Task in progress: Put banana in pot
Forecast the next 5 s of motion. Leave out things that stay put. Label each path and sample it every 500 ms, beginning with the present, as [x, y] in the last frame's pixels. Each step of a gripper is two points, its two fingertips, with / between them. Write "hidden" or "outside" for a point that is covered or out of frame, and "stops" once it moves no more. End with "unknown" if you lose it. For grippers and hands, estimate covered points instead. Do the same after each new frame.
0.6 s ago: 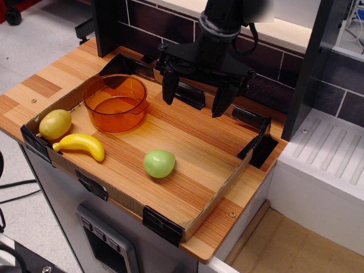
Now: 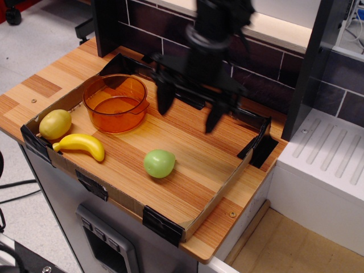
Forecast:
yellow toy banana: [81, 144] [81, 144] [81, 144] [81, 144] [81, 144] [82, 145] [87, 147] [92, 149] [106, 126] [124, 93] [126, 89]
black robot gripper: [162, 114]/[208, 133] [134, 115]/[165, 137] [105, 115]/[122, 142] [89, 117]/[100, 146] [83, 125]/[94, 154] [85, 130]/[94, 159] [87, 138]/[94, 160] [89, 145]/[93, 160] [102, 123]/[105, 137] [119, 90]/[123, 104] [120, 76]/[130, 91]

